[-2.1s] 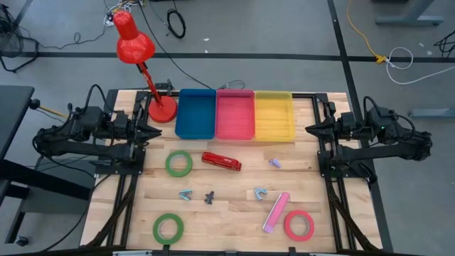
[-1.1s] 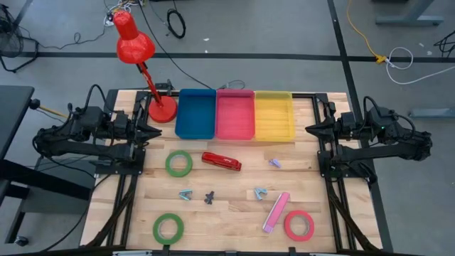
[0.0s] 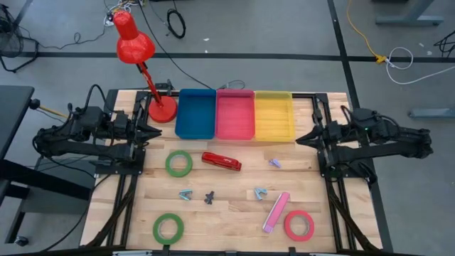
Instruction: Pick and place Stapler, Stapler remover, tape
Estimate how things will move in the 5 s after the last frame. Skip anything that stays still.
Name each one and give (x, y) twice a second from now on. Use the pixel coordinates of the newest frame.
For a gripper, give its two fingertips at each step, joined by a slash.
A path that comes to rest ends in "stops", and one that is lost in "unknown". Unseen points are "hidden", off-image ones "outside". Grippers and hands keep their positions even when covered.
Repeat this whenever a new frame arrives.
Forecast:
robot's right gripper: (295, 143)/(295, 141) (292, 143)/(292, 142) (297, 143)/(296, 142) (302, 145)/(301, 144) (298, 166)/(297, 164) (293, 180)/(292, 179) (290, 191)/(289, 190) (287, 198)/(286, 197) (283, 201)/(281, 199) (285, 204)/(276, 197) (287, 209)/(276, 200)

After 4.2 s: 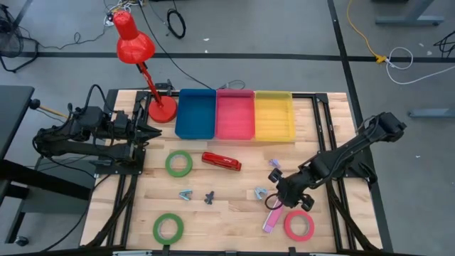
pink stapler: (276, 212) (276, 212) (276, 212) (276, 212) (276, 212) (277, 211) (273, 192) (270, 159) (271, 127) (277, 107) (277, 104)
robot's right gripper: (282, 200)/(277, 196) (287, 207)/(276, 198) (286, 209)/(275, 201) (285, 208)/(276, 201) (284, 207)/(278, 202) (286, 206)/(280, 202) (283, 191)/(278, 186) (282, 157)/(279, 150) (281, 130)/(282, 123) (285, 112)/(288, 107) (281, 110)/(285, 106)

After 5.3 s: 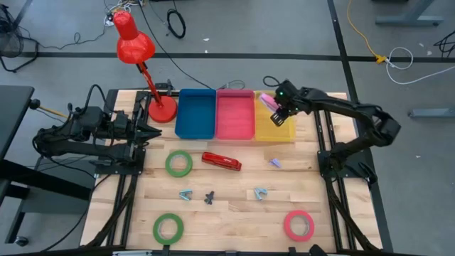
robot's right gripper: (278, 113)/(282, 110) (278, 117)/(281, 114) (277, 118)/(282, 112) (277, 113)/(283, 106) (278, 120)/(283, 112) (276, 137)/(280, 128) (278, 156)/(280, 147) (280, 168)/(283, 159) (280, 170)/(282, 161) (276, 168)/(279, 159) (276, 168)/(279, 159)

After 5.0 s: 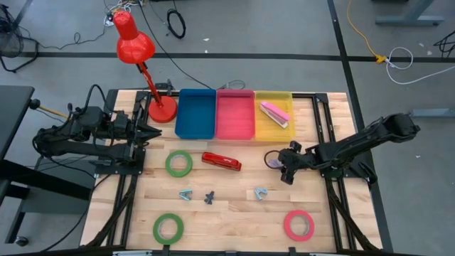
purple staple remover: (274, 164) (274, 163) (274, 163) (272, 162) (263, 156) (252, 136) (248, 118) (243, 112) (244, 113) (246, 117) (248, 121)
robot's right gripper: (276, 168)/(279, 159) (276, 166)/(278, 158) (277, 164)/(277, 162) (276, 165)/(277, 163) (264, 160)/(264, 158) (255, 138)/(255, 136) (252, 119)/(252, 117) (244, 114)/(245, 113) (245, 116)/(246, 115) (244, 117)/(245, 114) (242, 120)/(245, 115)

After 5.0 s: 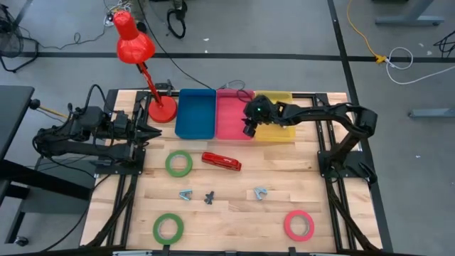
robot's right gripper: (242, 120)/(245, 115) (242, 135)/(243, 128) (252, 157)/(252, 150) (262, 179)/(261, 171) (267, 188)/(267, 181) (265, 191)/(266, 184) (264, 192)/(265, 186) (262, 194)/(262, 187) (263, 194)/(264, 187) stops

